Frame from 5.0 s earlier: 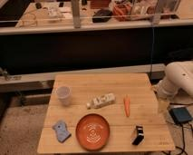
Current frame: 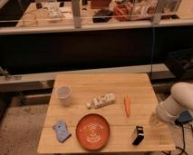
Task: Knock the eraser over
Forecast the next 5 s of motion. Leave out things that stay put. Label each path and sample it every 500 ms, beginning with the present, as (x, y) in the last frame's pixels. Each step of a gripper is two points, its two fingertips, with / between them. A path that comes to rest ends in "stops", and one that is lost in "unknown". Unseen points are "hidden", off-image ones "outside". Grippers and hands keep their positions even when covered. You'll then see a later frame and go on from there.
black striped eraser: (138, 136) (138, 136) (134, 135) (126, 137) (122, 138) stops
robot's right gripper: (150, 125)/(149, 123) (144, 130)/(143, 128) (141, 132)/(140, 130) (136, 132)/(135, 130) (132, 131)/(131, 129) stops

